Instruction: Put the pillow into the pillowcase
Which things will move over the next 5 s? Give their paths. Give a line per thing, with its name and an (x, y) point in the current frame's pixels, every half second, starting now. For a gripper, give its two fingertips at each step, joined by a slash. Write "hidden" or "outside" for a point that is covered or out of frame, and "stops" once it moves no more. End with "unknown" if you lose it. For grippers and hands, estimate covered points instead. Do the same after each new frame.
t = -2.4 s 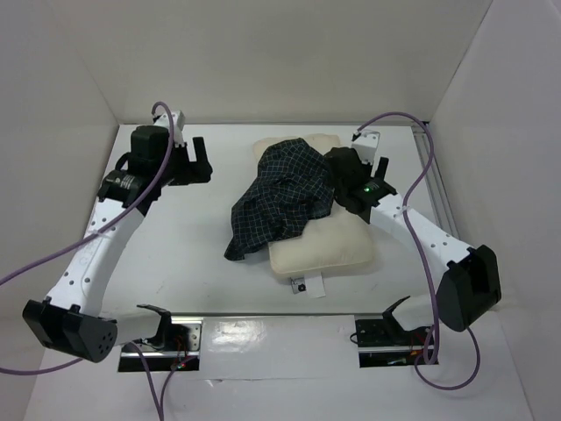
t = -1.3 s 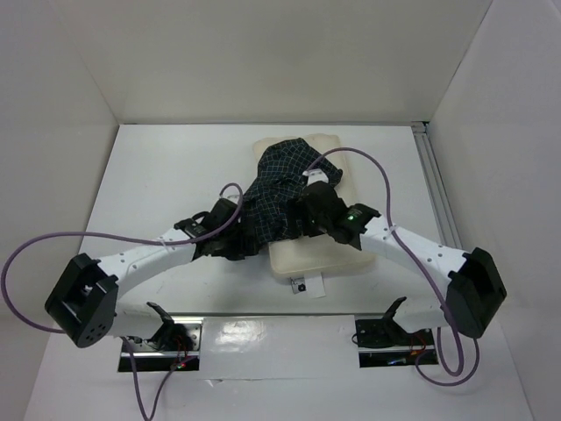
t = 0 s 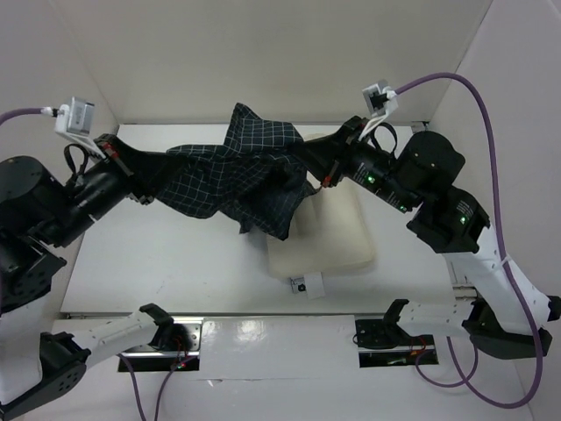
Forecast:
cream pillow: (312, 206) (312, 206) (312, 206) (312, 206) (312, 206) (312, 206) (312, 206) (312, 206) (312, 206) (323, 202) (360, 213)
dark plaid pillowcase: (241, 173) (189, 183) (225, 169) (264, 196) (265, 185) (267, 174) (244, 171) (230, 176) (249, 188) (247, 185) (259, 191)
robot's left gripper: (182, 153)/(182, 153) (127, 102)/(127, 102) (217, 66)/(217, 66) (218, 167)/(243, 161) (220, 264)/(248, 260) (224, 229)/(224, 229) (137, 97)/(137, 97) (141, 204)/(163, 186) (237, 211)/(264, 209) (262, 212)/(262, 212) (268, 206)/(273, 207)
robot's right gripper: (292, 143)/(292, 143) (205, 144)/(205, 144) (292, 107)/(292, 107) (346, 174)/(369, 185) (341, 180)/(368, 188) (341, 170)/(341, 170) (310, 110)/(310, 110) (269, 233)/(293, 226) (348, 214)/(375, 224) (366, 215)/(366, 215) (399, 206)/(423, 220)

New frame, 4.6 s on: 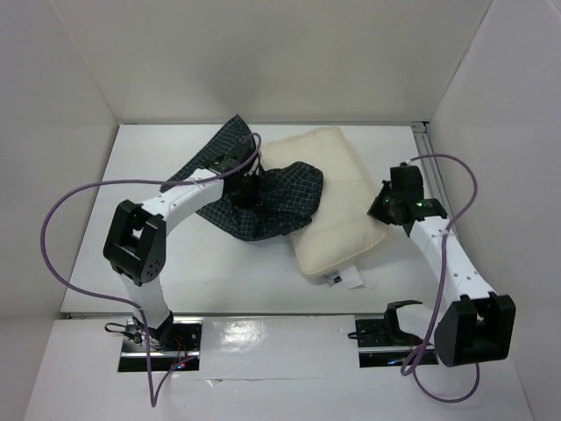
cream pillow: (325, 201) (365, 215) stops
dark plaid pillowcase: (247, 184) (261, 192) (263, 195) (263, 196) (247, 196) (211, 198) (176, 200) (175, 199) (197, 212) (202, 216) (204, 215)
robot's left gripper: (260, 210)/(260, 210) (268, 209)/(280, 213) (200, 210)/(228, 204) (206, 220)/(227, 211) (196, 188)/(196, 188) (137, 189)/(156, 174) (165, 205)/(190, 194) (197, 235)/(197, 235) (208, 239)/(209, 238) (193, 210)/(220, 207) (202, 221)/(218, 222)
robot's right gripper: (371, 212)/(371, 212) (398, 204)/(423, 219) (316, 205)/(344, 208) (301, 226)/(322, 226) (302, 192)/(302, 192) (273, 213)/(291, 210) (235, 224)/(258, 219) (250, 205)/(250, 205) (276, 227)/(283, 227) (256, 232)/(276, 229) (249, 275)/(274, 271)

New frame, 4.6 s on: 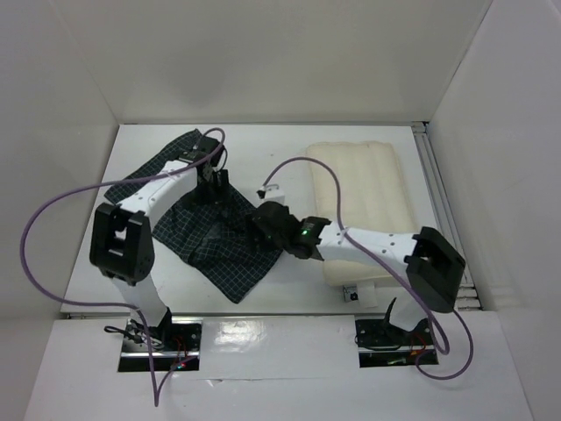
dark plaid pillowcase: (202, 216) (204, 215) (207, 215) (209, 214) (214, 217) (219, 219) (224, 220) (230, 220) (229, 216) (228, 212) (227, 210)
robot's left gripper: (195, 210)/(222, 208) (202, 222)/(213, 222) (200, 211)/(200, 211) (206, 214)/(234, 214) (214, 211)/(225, 211) (214, 199)/(214, 199) (217, 210)/(217, 210) (223, 190)/(223, 190) (226, 188)/(226, 188) (237, 190)/(237, 190) (240, 190)/(240, 190)
robot's right gripper: (248, 241)/(272, 236) (246, 278)/(271, 273) (255, 262)/(255, 262) (291, 249)/(291, 249) (299, 255)/(299, 255) (302, 258)/(302, 258) (273, 226)/(300, 221) (261, 208)/(284, 194) (279, 184)/(279, 184) (279, 179)/(302, 176) (307, 169)/(328, 171)

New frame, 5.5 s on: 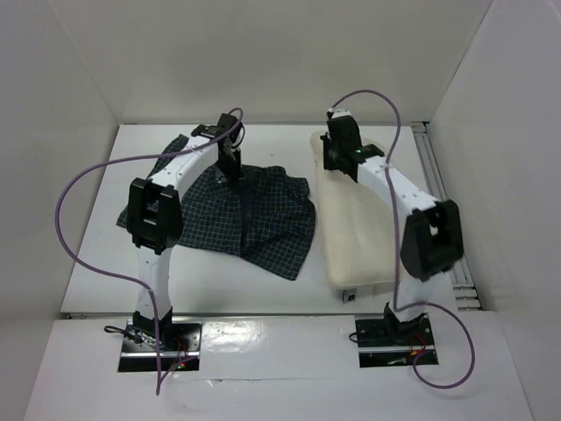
cream pillow: (370, 213) (332, 250) (327, 251) (327, 251) (326, 249) (324, 240) (331, 228) (331, 228) (328, 231) (324, 234) (318, 235)
dark plaid pillowcase: (227, 210) (220, 209) (218, 209) (218, 209) (218, 209) (218, 208) (218, 205) (218, 205) (217, 206) stops
robot's left gripper: (237, 189)/(237, 189) (229, 183)/(229, 183) (229, 184)/(229, 184) (229, 186)/(229, 186) (228, 189)/(228, 189) (227, 186)/(227, 186) (225, 185)/(225, 185) (226, 186)/(226, 186) (226, 186)/(226, 186) (224, 192)/(224, 192) (224, 191)/(224, 191)
robot's right gripper: (329, 161)/(329, 161) (296, 223)/(320, 214) (328, 249)/(338, 251) (336, 209)/(336, 209) (333, 226)/(361, 234) (343, 236)/(343, 236) (352, 215)/(353, 215) (292, 161)/(316, 165) (280, 180)/(280, 180) (285, 183)/(285, 183) (259, 223)/(259, 223)

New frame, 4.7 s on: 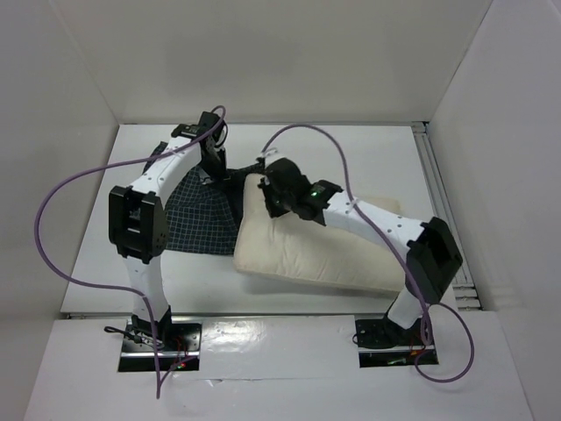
cream pillow: (322, 237) (316, 234) (311, 230) (311, 226) (312, 216) (314, 206) (313, 203) (312, 199) (312, 198) (315, 196) (319, 193)
dark plaid pillowcase: (214, 208) (213, 207) (213, 206) (214, 205) (216, 203) (218, 201) (219, 199) (220, 197) (220, 196) (221, 194) (224, 192)
robot's left gripper: (223, 190)/(223, 190) (224, 198)/(224, 198) (227, 204)/(227, 204) (228, 196)/(228, 196) (228, 194)/(228, 194) (228, 194)/(228, 194) (232, 196)/(232, 196) (200, 189)/(221, 183) (198, 241)/(217, 232) (200, 242)/(219, 232) (193, 244)/(216, 233)
robot's right gripper: (268, 205)/(268, 205) (254, 217)/(254, 217) (253, 195)/(253, 195) (297, 207)/(322, 202) (362, 230)/(386, 244) (376, 196)/(376, 196) (357, 177)/(380, 183) (266, 213)/(291, 203) (270, 224)/(270, 224) (277, 215)/(277, 215) (272, 216)/(287, 210)

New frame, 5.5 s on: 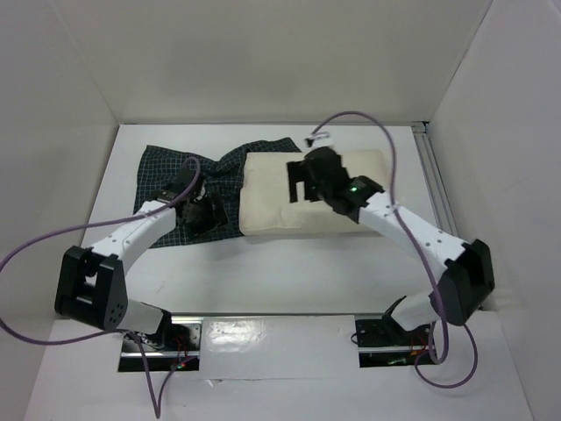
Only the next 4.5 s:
cream pillow: (319, 193) (319, 193) (318, 184) (317, 174) (315, 176) (317, 176) (319, 176) (321, 191) (320, 208) (318, 213)
dark plaid pillowcase: (224, 192) (224, 192) (224, 190) (224, 187) (224, 187) (226, 187) (227, 188) (226, 201) (222, 214) (220, 218)
robot's left gripper: (210, 237)/(232, 227) (238, 213)/(257, 206) (253, 200)/(253, 200) (253, 189)/(256, 188) (225, 198)/(242, 192) (236, 200)/(250, 194) (248, 194)/(248, 194) (242, 219)/(242, 219) (231, 235)/(231, 235) (231, 235)/(231, 235)
robot's right gripper: (293, 189)/(323, 185) (347, 209)/(369, 224) (355, 196)/(355, 196) (360, 178)/(360, 178) (360, 180)/(360, 180) (363, 178)/(363, 178) (365, 178)/(365, 178) (370, 184)/(370, 184) (362, 225)/(362, 225) (357, 223)/(364, 227)

